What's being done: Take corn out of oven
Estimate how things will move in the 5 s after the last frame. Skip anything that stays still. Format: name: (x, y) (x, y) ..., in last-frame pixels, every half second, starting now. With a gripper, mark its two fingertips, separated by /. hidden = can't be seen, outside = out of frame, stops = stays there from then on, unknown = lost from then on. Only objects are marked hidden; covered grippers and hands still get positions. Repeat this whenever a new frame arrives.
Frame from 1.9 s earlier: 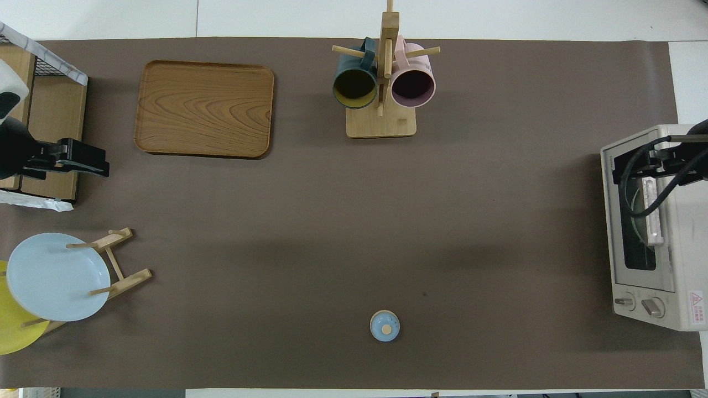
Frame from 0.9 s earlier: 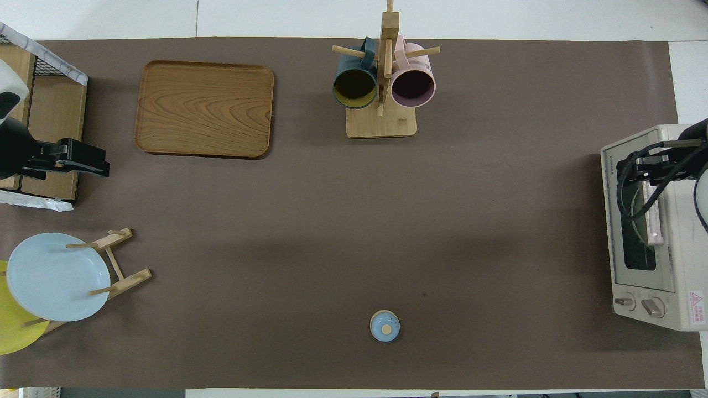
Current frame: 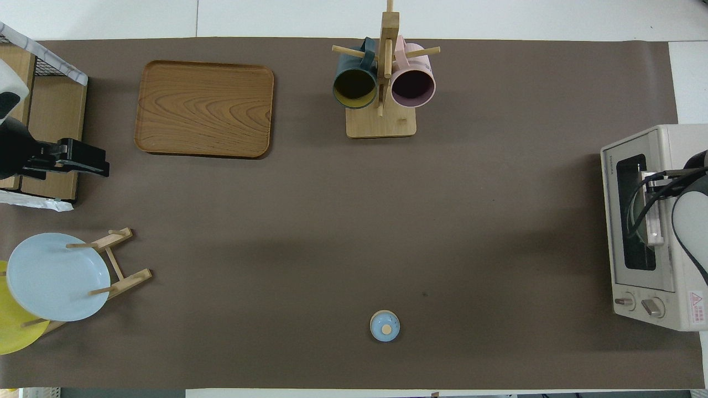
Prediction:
toaster oven door: (638, 210) (638, 210) (637, 210) (625, 210) (603, 212) (582, 214) (576, 216) stops
robot's right gripper: (661, 194)/(660, 194) (660, 196)/(660, 196) (659, 200)/(658, 200) (628, 200)/(628, 200) (574, 199)/(574, 199) (546, 200)/(545, 200) (535, 201)/(534, 201) (531, 202)/(530, 202) (508, 198)/(508, 198) (564, 201)/(550, 200) (598, 209)/(574, 205)

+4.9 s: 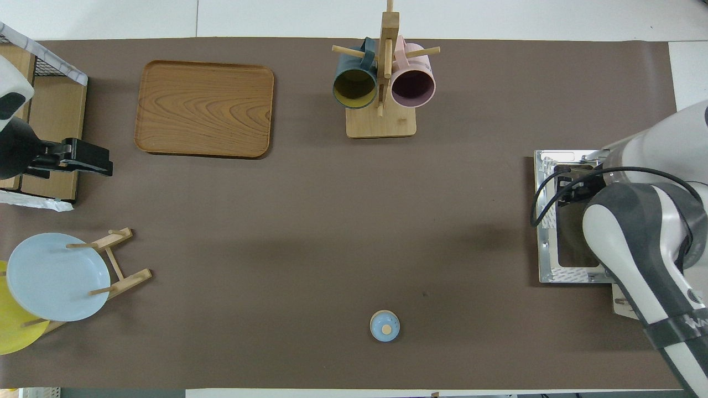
light green plate: hidden (628, 211) (628, 211) (627, 211) (620, 208) hidden (426, 205) (404, 202) (388, 208) stops
yellow corn cob: hidden (625, 212) (625, 212) (624, 212) (619, 209) hidden (442, 210) (422, 208) (406, 211) hidden (386, 213)
robot's left gripper: (106, 167)/(46, 170) (106, 167)/(46, 170) (106, 167)/(46, 170) (107, 166)/(47, 169) (107, 165)/(47, 168) (107, 164)/(47, 167) (106, 164)/(46, 167) (109, 165)/(50, 168) (111, 166)/(52, 169) (117, 167)/(59, 170) (188, 181)/(135, 180)
robot's right gripper: (601, 208)/(577, 203) (603, 212)/(581, 209) (600, 213)/(583, 211) (592, 215)/(581, 214) (584, 213)/(581, 213) (526, 198)/(525, 198) (422, 195)/(421, 195) (366, 196)/(365, 195) (356, 203)/(354, 202) (369, 186)/(357, 183) (449, 182)/(448, 182)

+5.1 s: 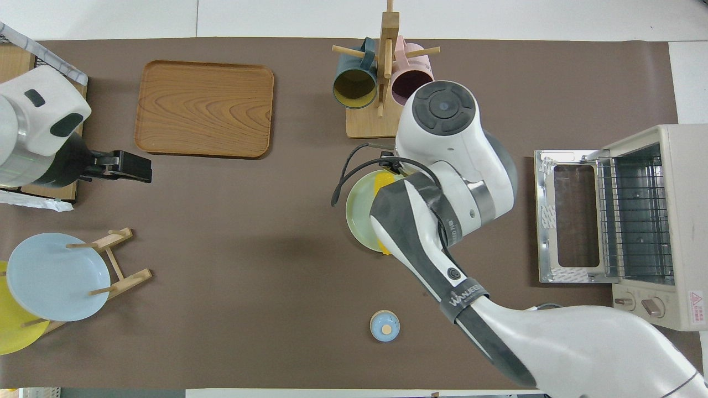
toaster oven door: (574, 217) (574, 217) (574, 217) (575, 216) (591, 214) (624, 211) (638, 210) stops
yellow corn cob: (386, 213) (394, 213) (396, 213) (398, 213) (398, 213) (397, 213) (381, 198) (297, 162) (210, 122) (201, 95) (200, 89)
robot's left gripper: (210, 188)/(158, 186) (334, 225)/(287, 221) (393, 226)/(350, 222) (418, 215)/(378, 209) (418, 220)/(379, 213) (410, 219)/(383, 215) (396, 203)/(373, 201) (298, 159)/(273, 160) (216, 121)/(193, 124) (210, 93)/(190, 97) (211, 91)/(190, 93)
robot's right gripper: (462, 187)/(462, 187) (511, 196)/(511, 196) (517, 202)/(517, 202) (532, 206)/(531, 206) (551, 203)/(551, 203) (638, 197)/(638, 197) (658, 199)/(658, 199) (663, 190)/(662, 190) (651, 199)/(638, 199) (666, 201)/(620, 200) (671, 197)/(612, 196)

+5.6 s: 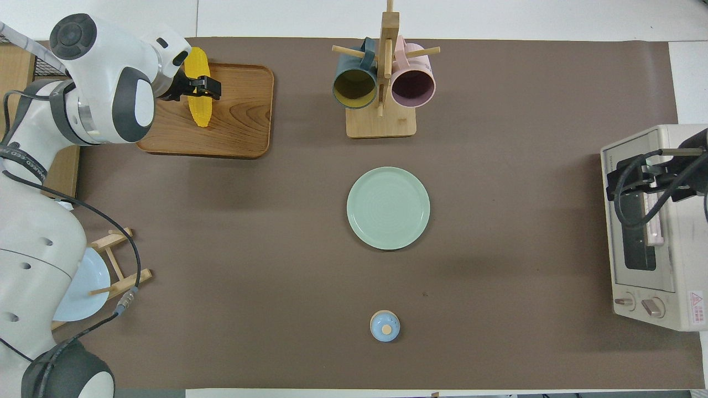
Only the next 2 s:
robot's left gripper: (214, 93)/(177, 94) (175, 90)/(131, 92) (109, 129)/(50, 130) (88, 186)/(24, 189) (89, 189)/(24, 192)

